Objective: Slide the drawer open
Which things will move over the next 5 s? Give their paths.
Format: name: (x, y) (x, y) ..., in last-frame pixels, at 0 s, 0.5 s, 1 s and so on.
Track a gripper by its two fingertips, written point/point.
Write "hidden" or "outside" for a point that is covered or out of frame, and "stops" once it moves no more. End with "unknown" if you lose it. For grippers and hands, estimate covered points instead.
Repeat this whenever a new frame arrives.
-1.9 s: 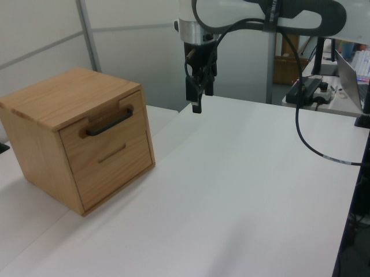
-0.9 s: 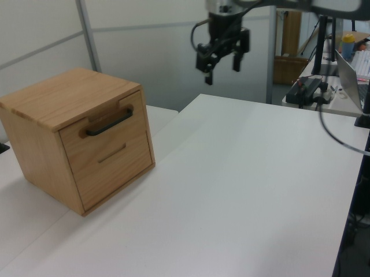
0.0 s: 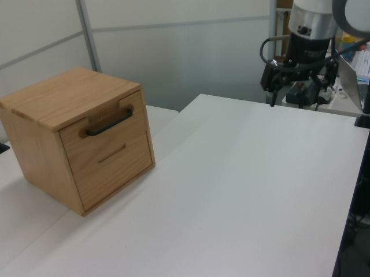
gripper: (311, 102)/(273, 104) (261, 116)/(229, 99) (195, 120)/(171, 97) (149, 122)/(129, 100) (133, 128)/(113, 108) (126, 125)/(117, 118) (125, 123)/(118, 118) (134, 126)/(116, 112) (128, 123)/(119, 116) (126, 121)/(120, 117) (133, 122)/(127, 118)

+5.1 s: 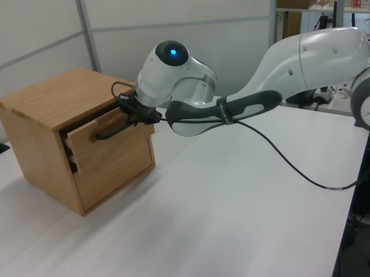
wooden drawer with black handle: (111, 135) (117, 138) (124, 141) (130, 144) stops
gripper: (135, 122)/(129, 119) (151, 127)/(144, 125) (165, 133)/(157, 131) (178, 140)/(170, 139) (185, 145)/(178, 144) (183, 143)/(174, 141) (178, 121)/(152, 113) (175, 102)/(143, 93) (184, 111)/(155, 117) (203, 120)/(188, 136) (219, 104)/(204, 118)

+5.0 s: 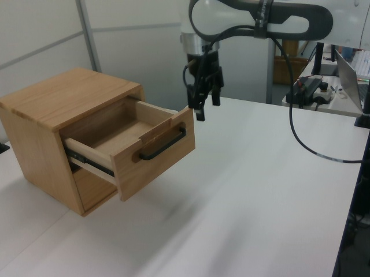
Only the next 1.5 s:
gripper: (217, 105)/(202, 119) (221, 102)/(205, 115) (221, 100)/(205, 114) (222, 97)/(206, 112)

